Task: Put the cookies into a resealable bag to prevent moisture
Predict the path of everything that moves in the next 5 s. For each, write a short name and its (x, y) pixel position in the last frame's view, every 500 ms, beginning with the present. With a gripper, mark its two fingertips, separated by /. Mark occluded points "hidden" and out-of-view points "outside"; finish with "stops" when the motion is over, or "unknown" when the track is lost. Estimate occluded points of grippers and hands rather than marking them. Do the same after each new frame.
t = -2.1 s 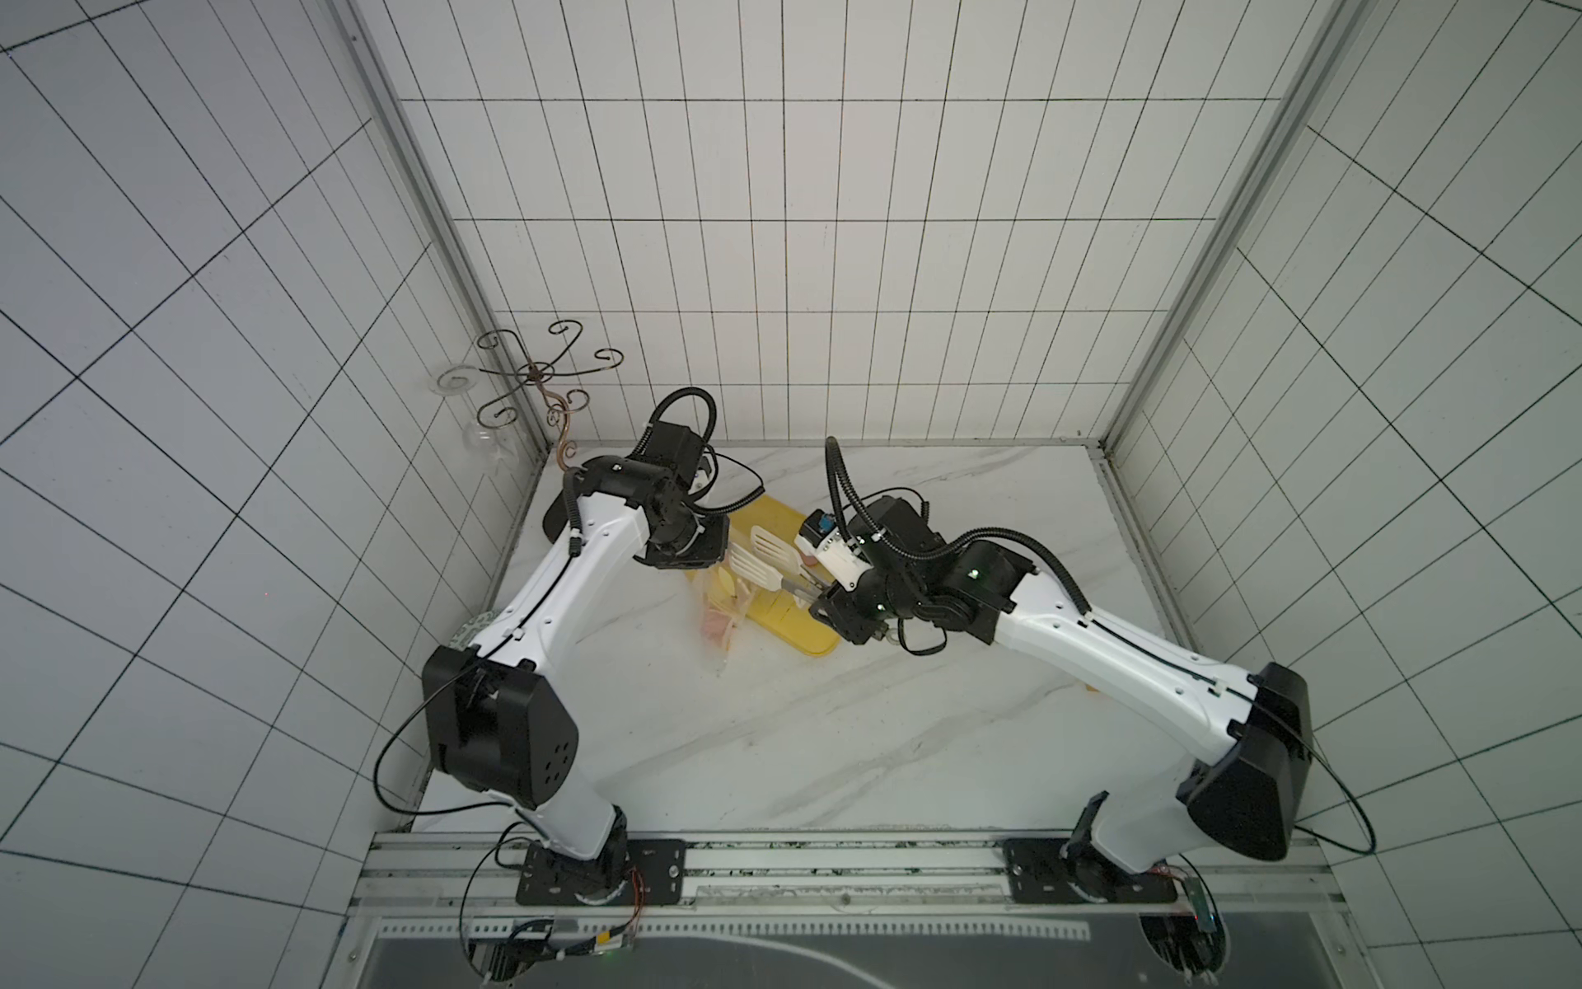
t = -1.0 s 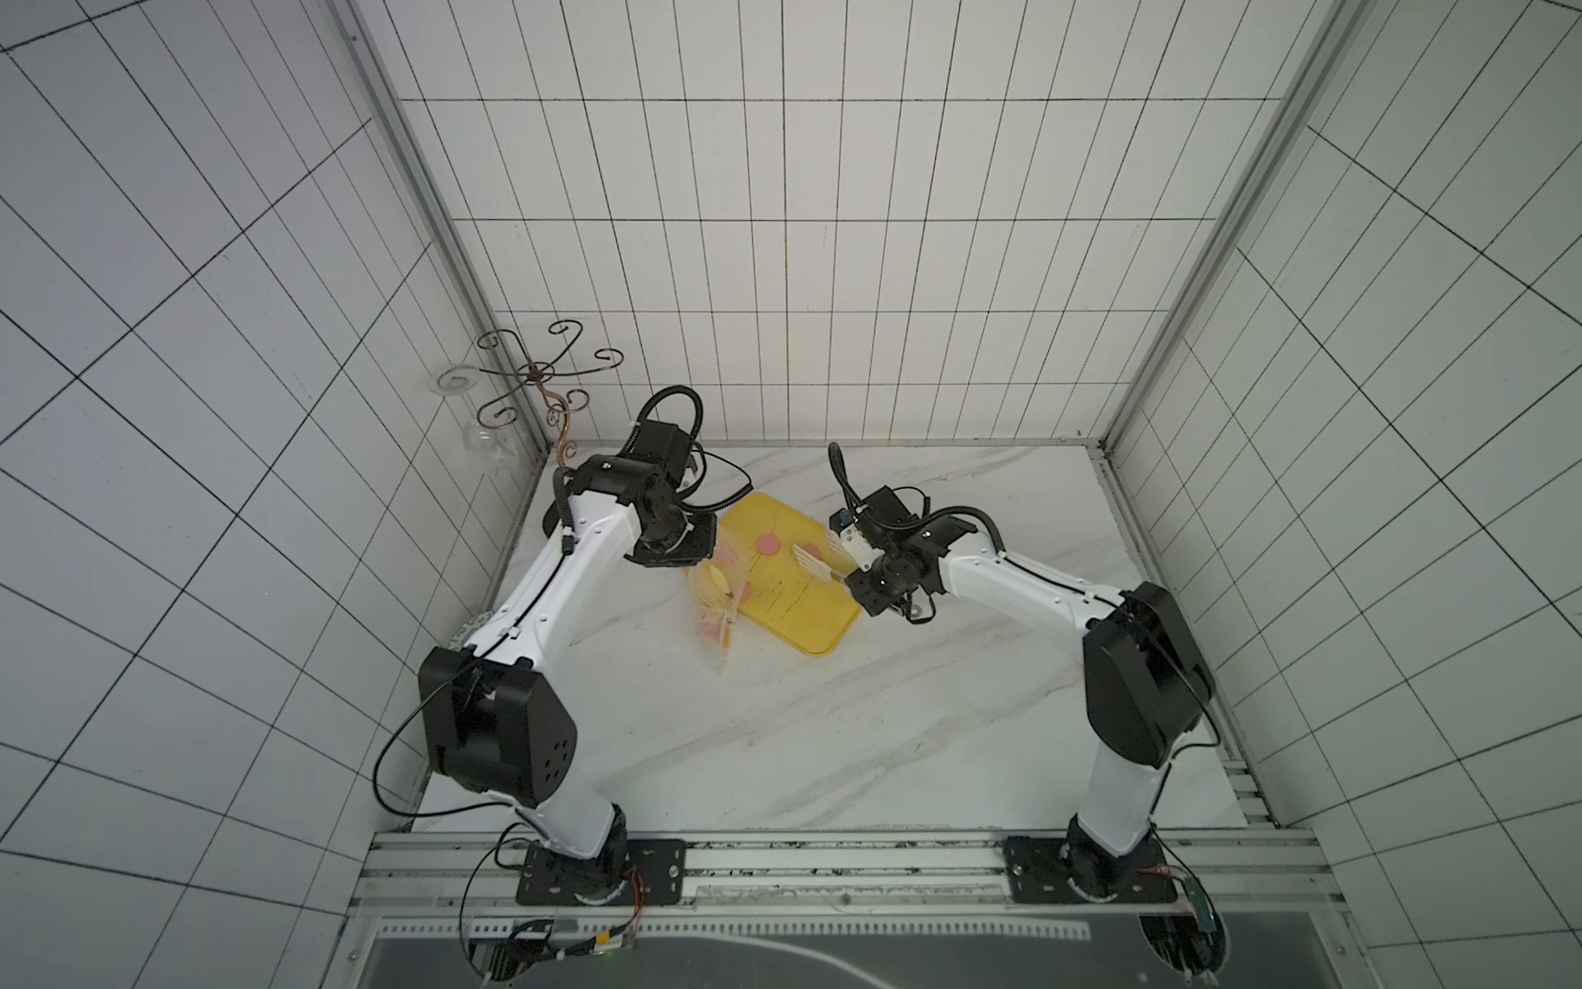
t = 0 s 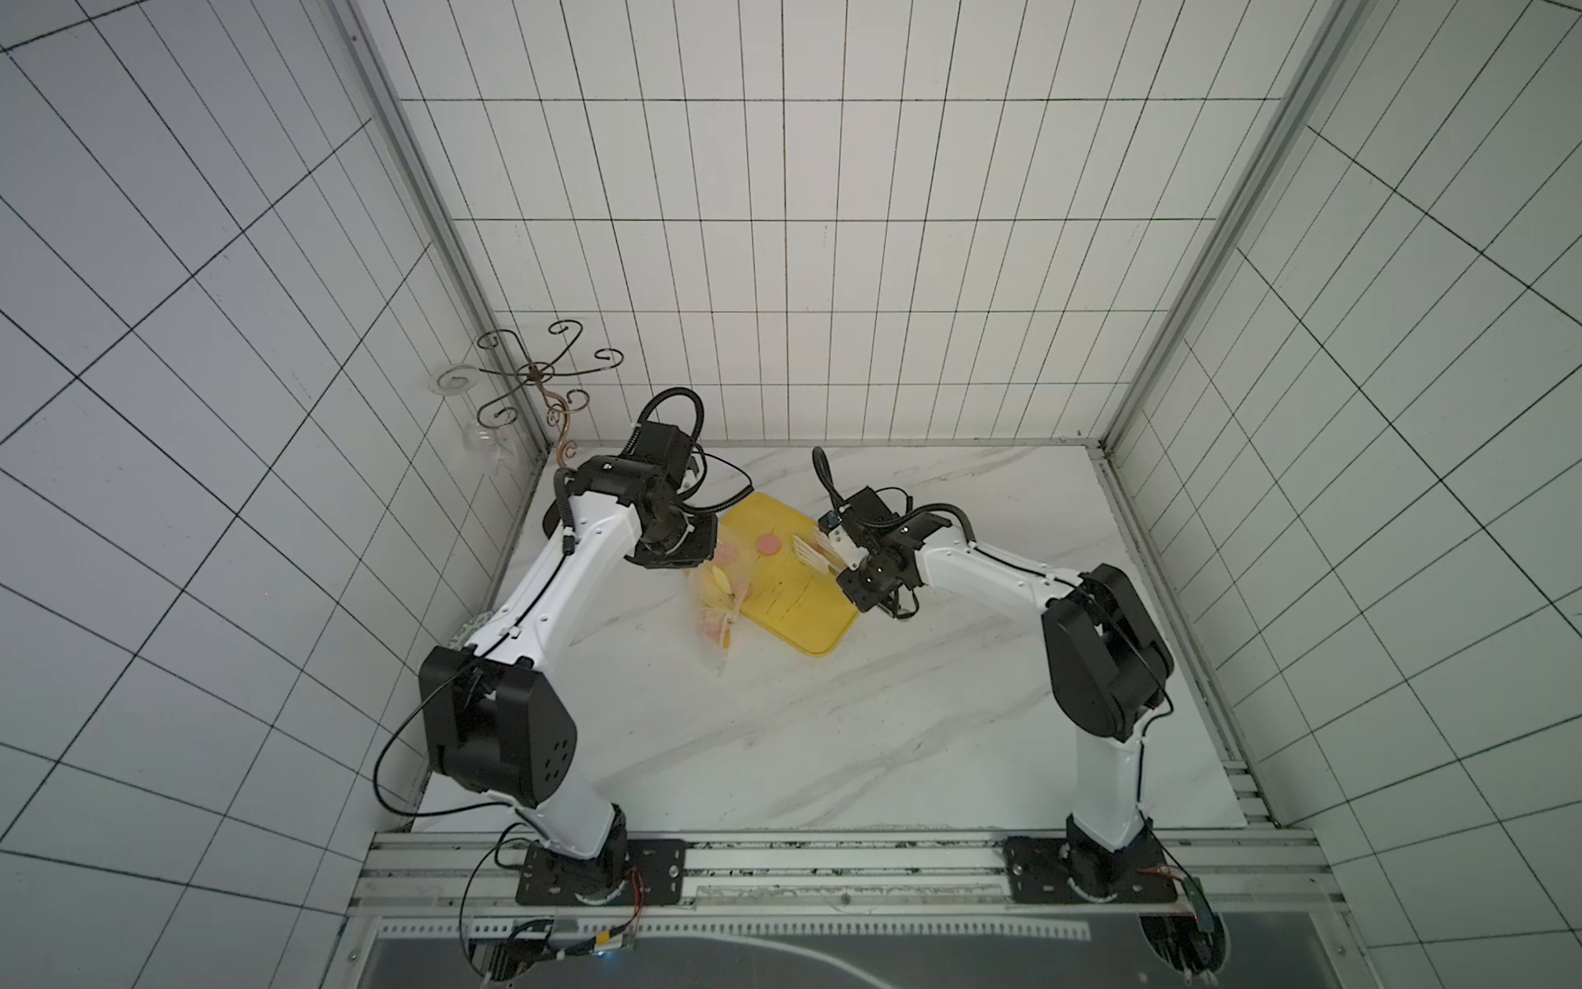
cream-tipped tongs: (843, 571) (840, 569) (838, 527) (796, 559) (794, 566) (855, 512) (818, 569) (810, 567) stops
round pink cookie: (808, 551) (806, 549) (794, 499) (747, 532) (734, 579) (712, 623) stops
robot's right gripper: (855, 591)/(869, 579) (855, 586)/(869, 575) (843, 554)/(859, 542) (807, 587)/(821, 573) (807, 596)/(827, 578) (856, 539)/(878, 525) (830, 590)/(849, 575) (807, 571)/(824, 555) (809, 582)/(827, 565) stops

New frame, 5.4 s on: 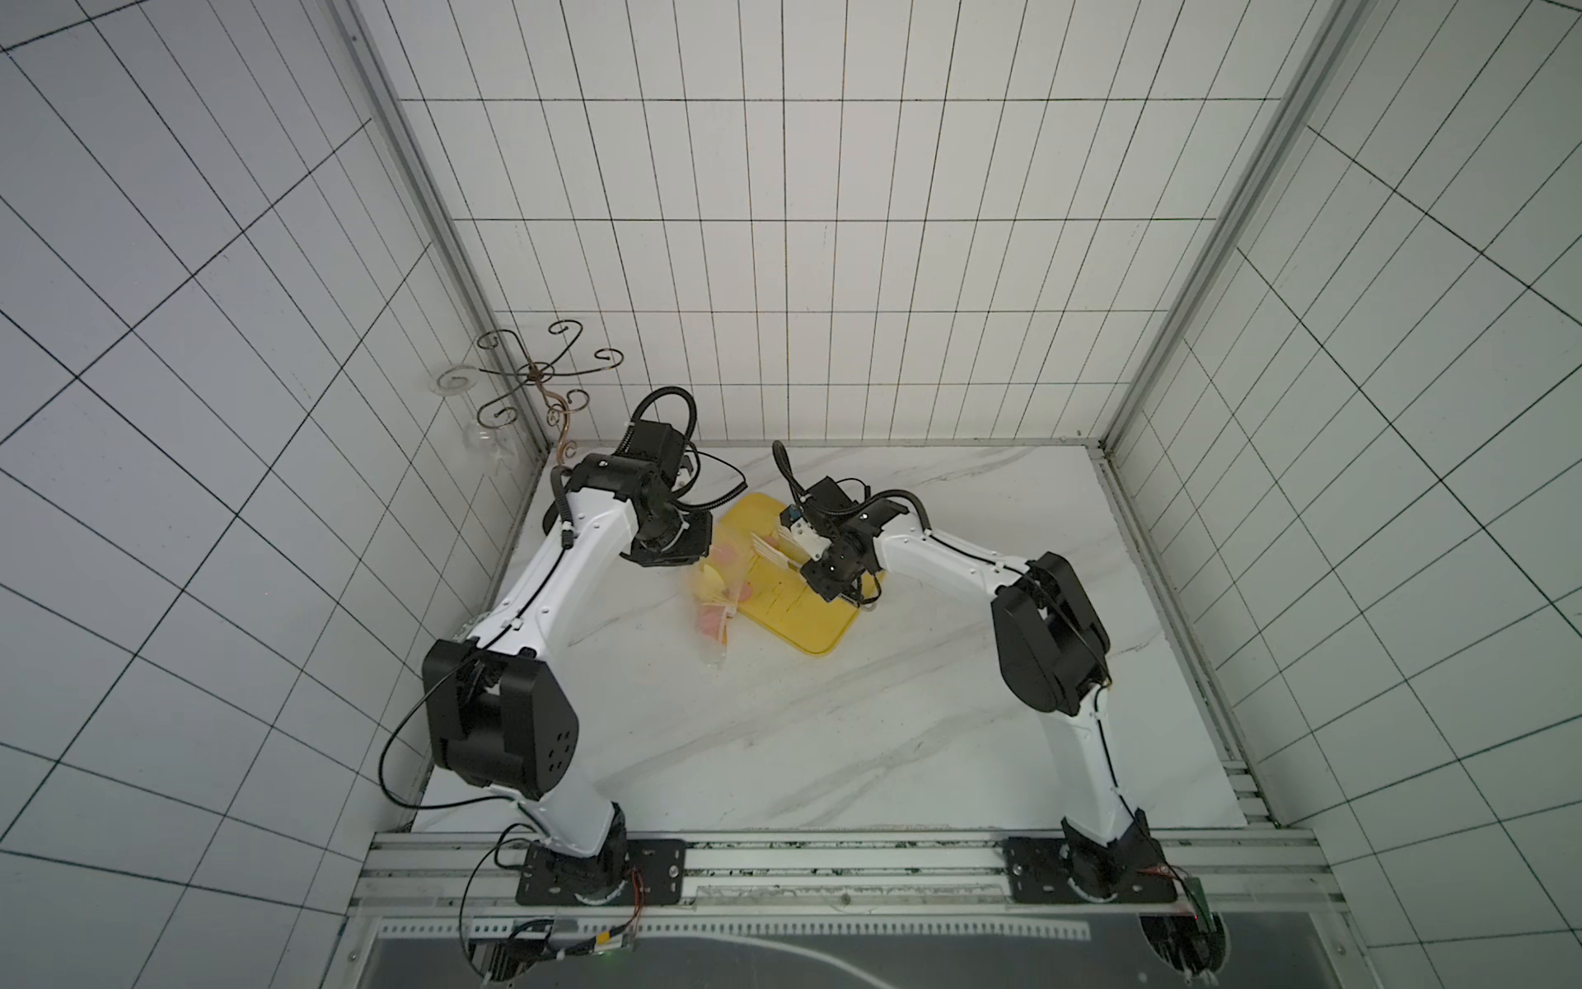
cream-tipped tongs: (806, 569) (806, 570) (807, 572) (808, 574) (800, 564) (796, 563) (796, 564) (796, 566) (796, 569) (796, 566) (813, 534)
round pink cookie: (769, 544) (769, 544) (769, 544) (769, 544) (769, 544) (769, 544) (769, 544) (767, 544) (764, 544) (761, 541) (774, 509)
robot's right gripper: (814, 587)/(831, 571) (808, 578)/(826, 561) (809, 591)/(825, 576) (814, 592)/(828, 579) (804, 577)/(822, 559) (805, 584)/(823, 566) (803, 581)/(820, 563) (805, 584)/(820, 566) (806, 586)/(819, 571) (806, 579)/(818, 565) (824, 549)/(839, 536)

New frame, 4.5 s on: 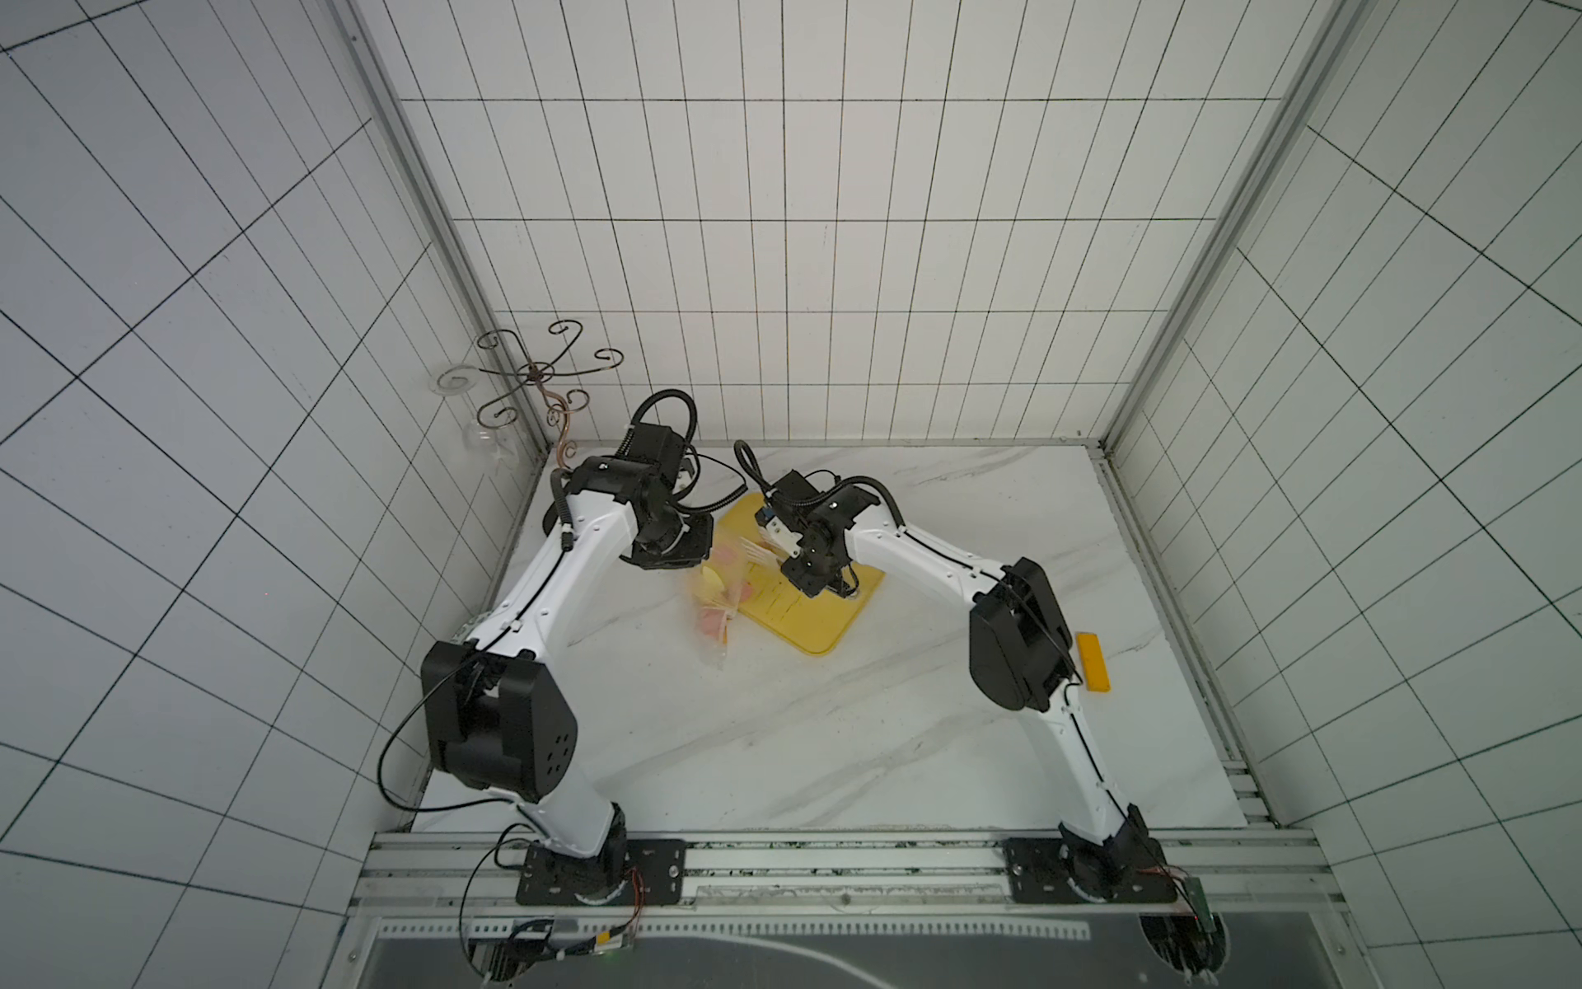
clear resealable bag with yellow print: (717, 591) (717, 591) (717, 591) (719, 593) (703, 590) stops
cream-tipped tongs: (796, 566) (813, 534) (788, 556) (784, 566) (819, 561) (815, 588) (794, 605) (786, 600) (781, 594) (780, 591) (802, 550)
round pink cookie: (761, 541) (774, 509) (742, 529) (729, 588) (708, 606) (682, 613) stops
round pink cookie: (739, 591) (739, 591) (739, 591) (739, 591) (739, 591) (739, 591) (736, 589) (734, 584) (734, 577) (736, 574) (757, 526)
robot's left gripper: (698, 561)/(699, 561) (699, 560)/(700, 560) (702, 552)/(702, 552) (702, 554)/(703, 554) (676, 553)/(676, 553) (651, 548)/(652, 548) (656, 550)/(657, 550) (660, 550)/(660, 550) (662, 550)/(662, 550) (664, 551)/(664, 551) (674, 554)/(674, 554)
robot's right gripper: (806, 579)/(818, 565) (824, 549)/(839, 535) (803, 582)/(817, 567) (797, 592)/(814, 572) (838, 564)/(858, 546) (826, 614)/(842, 594) (823, 630)/(837, 608) (803, 619)/(817, 597) (796, 612)/(808, 593) (800, 611)/(811, 595) (813, 566)/(828, 550)

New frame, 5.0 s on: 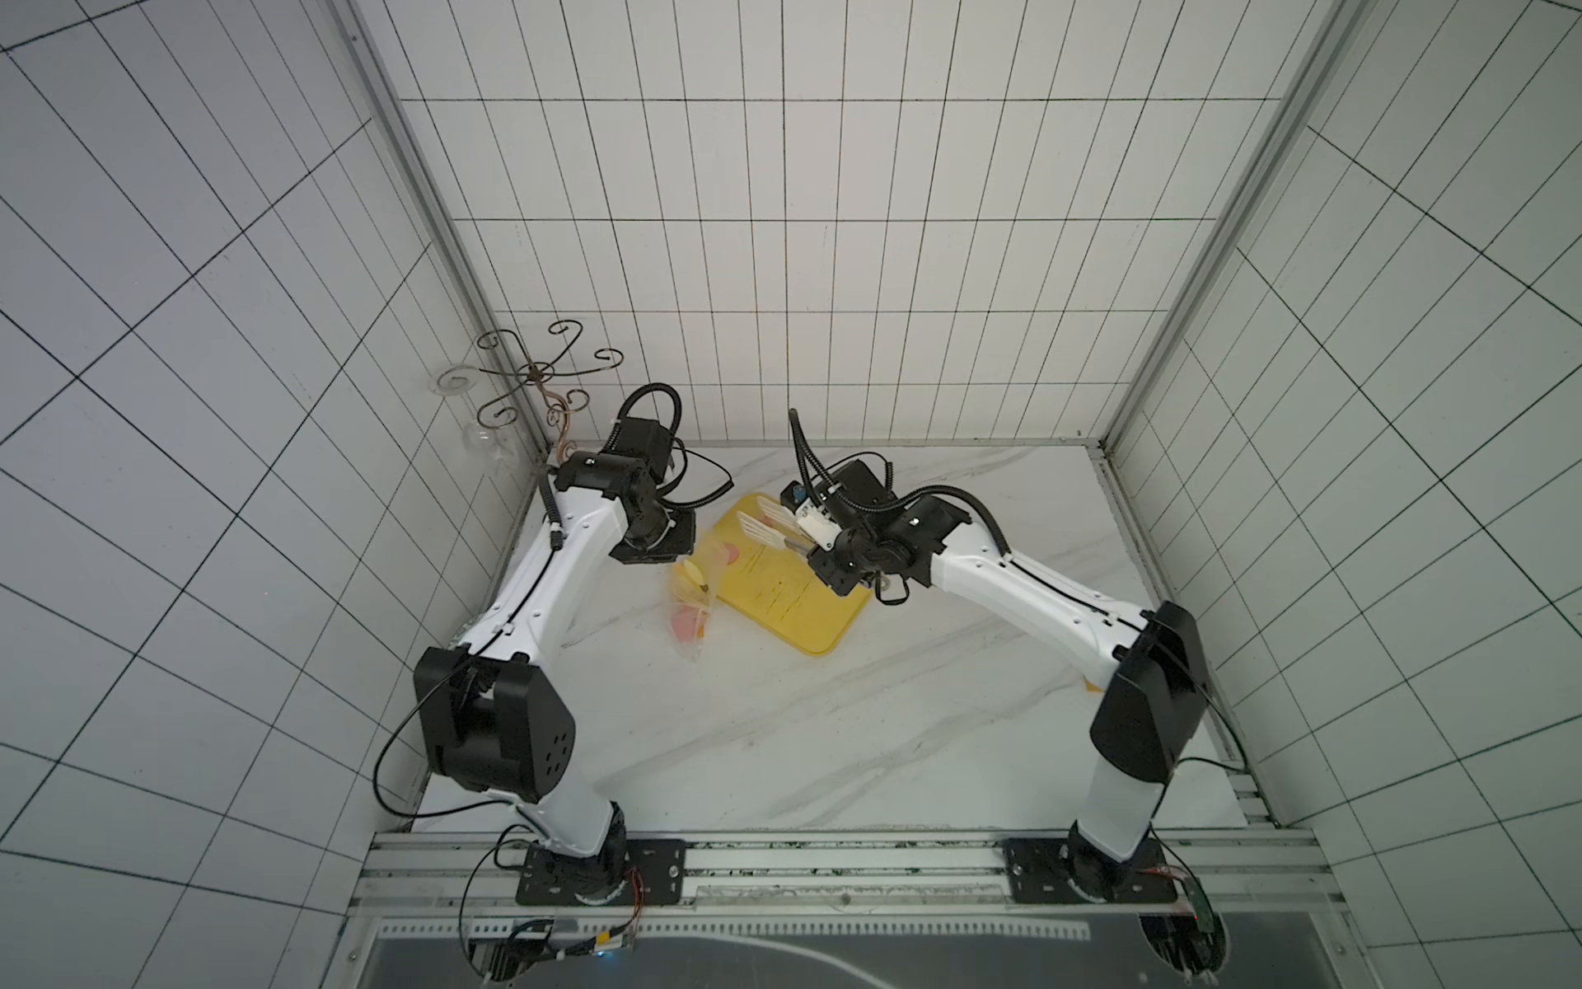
cream-tipped tongs: (803, 546) (795, 553) (781, 566) (800, 555) (798, 565) (769, 560) (771, 567) (771, 570) (773, 567) (802, 535) (786, 541)
round pink cookie: (759, 522) (746, 528) (707, 593) (696, 601) stops
round pink cookie: (727, 554) (727, 554) (727, 554) (727, 554) (727, 554) (727, 553) (729, 549) (729, 549) (731, 544) (758, 511) (734, 514)
robot's right gripper: (817, 564)/(831, 547) (813, 570)/(828, 554) (794, 593)/(811, 573) (825, 552)/(845, 533) (810, 598)/(826, 579) (773, 573)/(789, 554) (773, 585)/(787, 566) (782, 590)/(794, 574) (785, 577)/(797, 561) (817, 551)/(831, 536) (802, 564)/(817, 547)

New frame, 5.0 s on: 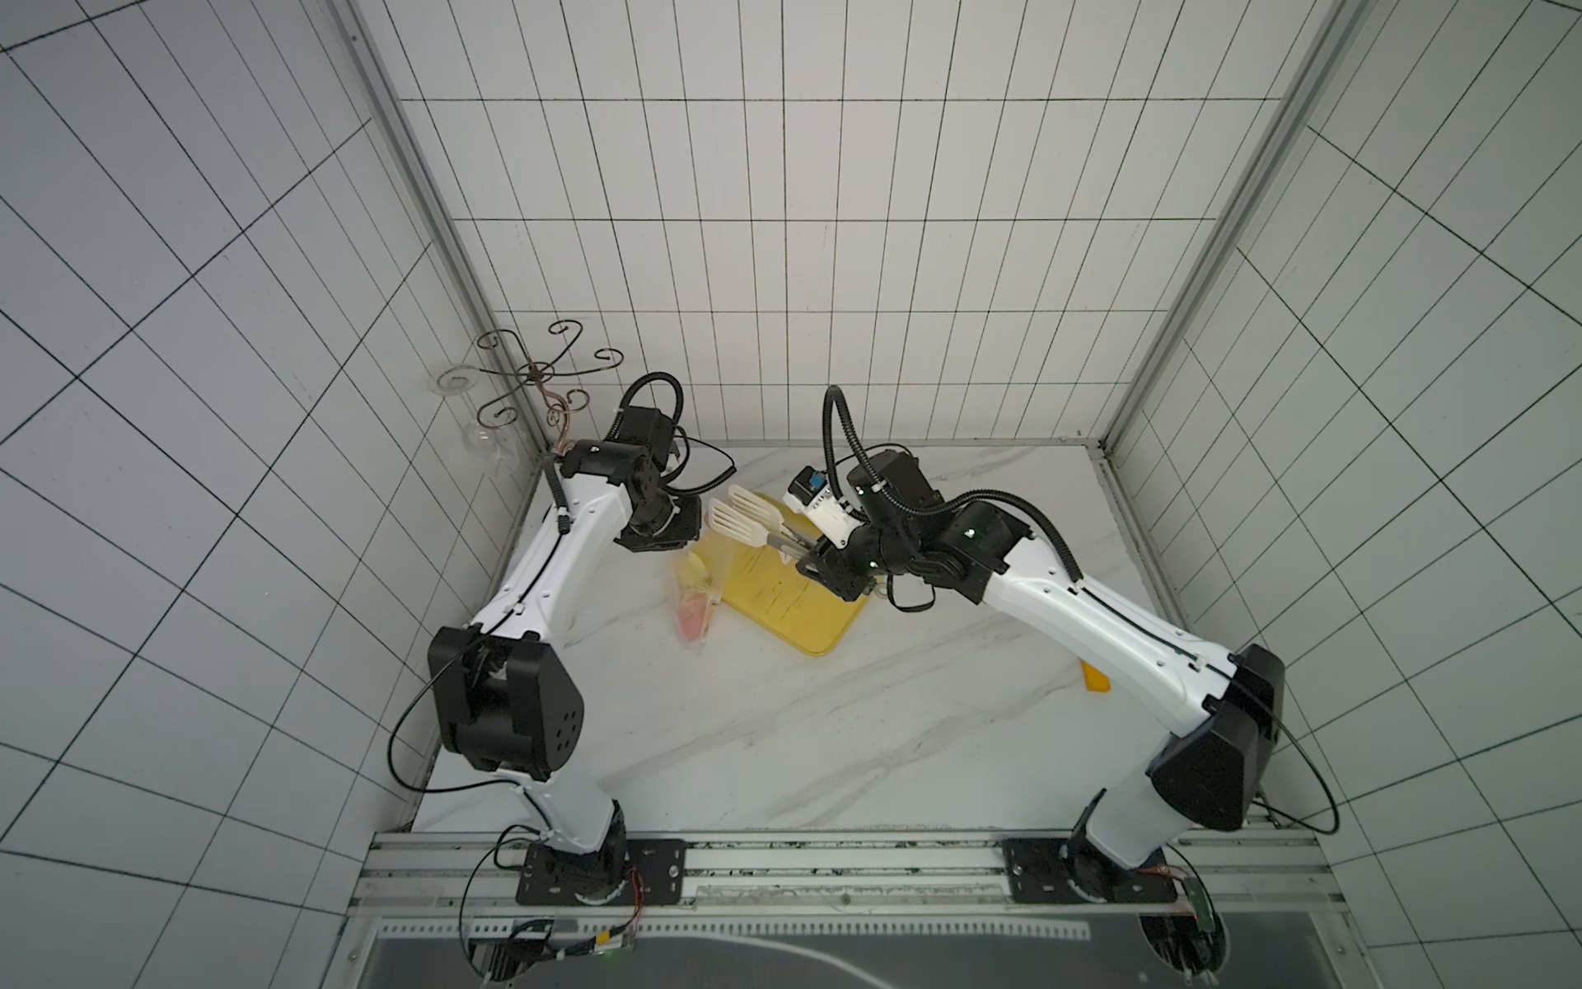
clear resealable bag with yellow print: (700, 586) (704, 586) (707, 588) (712, 601) (712, 606) (712, 607) (716, 619) (720, 624) (722, 628) (728, 628) (770, 677)
cream-tipped tongs: (786, 541) (779, 559) (835, 544) (815, 581) (808, 586) (806, 588) (806, 588) (806, 588) (806, 588) (806, 588) hidden
round pink cookie: (695, 621) (700, 621) (700, 623) (704, 638) (704, 643) (704, 644) (704, 660) (706, 666) (707, 668) (709, 668) (765, 715)
round pink cookie: (697, 616) (702, 616) (702, 618) (707, 633) (707, 638) (707, 639) (709, 655) (711, 661) (712, 663) (714, 663) (770, 710)
round pink cookie: (695, 606) (700, 606) (700, 611) (704, 623) (704, 628) (705, 629) (707, 646) (709, 653) (709, 655) (712, 655) (770, 704)
round pink cookie: (734, 514) (719, 569) (707, 608) (712, 621) (712, 626) (712, 627) (714, 643) (716, 649) (717, 650) hidden (784, 710)
robot's left gripper: (685, 542)/(685, 542) (692, 542)/(692, 542) (690, 547)/(690, 547) (692, 561)/(692, 561) (693, 564)/(694, 564) (693, 564)/(694, 564) (694, 583)/(694, 583) (701, 595)/(702, 595) (703, 591)/(704, 591) (711, 585)/(711, 585) (792, 610)/(793, 610)
robot's right gripper: (802, 564)/(817, 547) (794, 584)/(810, 564) (844, 569)/(864, 553) (826, 598)/(843, 582) (819, 609)/(838, 589) (811, 609)/(850, 569) (777, 623)/(796, 563) (768, 644)/(774, 589) (749, 623)/(751, 583) (746, 622)/(746, 621) (762, 654)/(762, 653)

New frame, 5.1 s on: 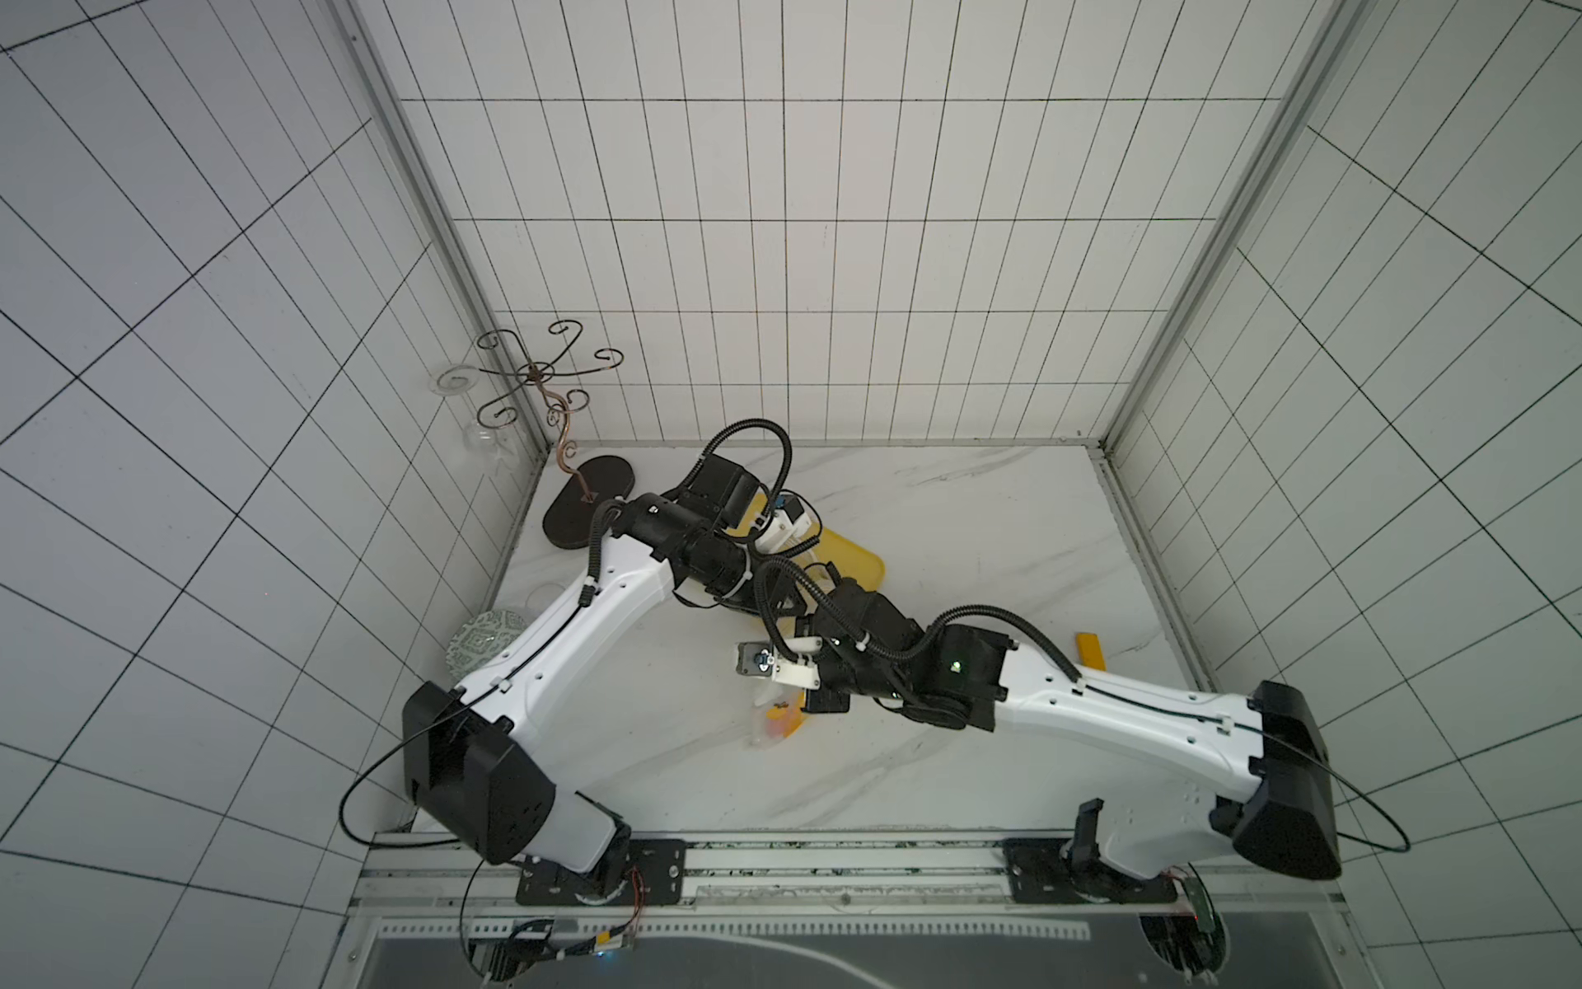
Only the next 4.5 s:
round pink cookie: (774, 722) (751, 711) (741, 708) (732, 705) (738, 705) (737, 693) (739, 685) (751, 690) stops
round pink cookie: (779, 717) (758, 708) (747, 704) (737, 700) (743, 700) (742, 690) (744, 682) (756, 687) stops
round pink cookie: (779, 712) (760, 703) (750, 699) (739, 695) (746, 695) (747, 685) (749, 680) (761, 682) stops
round pink cookie: (784, 710) (767, 700) (756, 695) (744, 690) (751, 690) (751, 684) (754, 680) (771, 682) stops
robot's left gripper: (803, 610)/(803, 610) (814, 598)/(838, 605) (695, 571)/(738, 576) (710, 614)/(749, 625) (747, 612)/(776, 632) (765, 613)/(775, 623) (771, 618)/(772, 618) (785, 632)/(785, 632) (785, 636)/(785, 637) (781, 632)/(789, 650)
robot's right gripper: (771, 658)/(771, 656) (793, 647)/(793, 646) (776, 656)/(776, 655) (766, 633)/(766, 632) (774, 630)/(775, 630) (782, 626)/(782, 625) (800, 621)/(807, 600) (811, 651)/(818, 591) (804, 649)/(804, 639) (804, 646)/(804, 645)

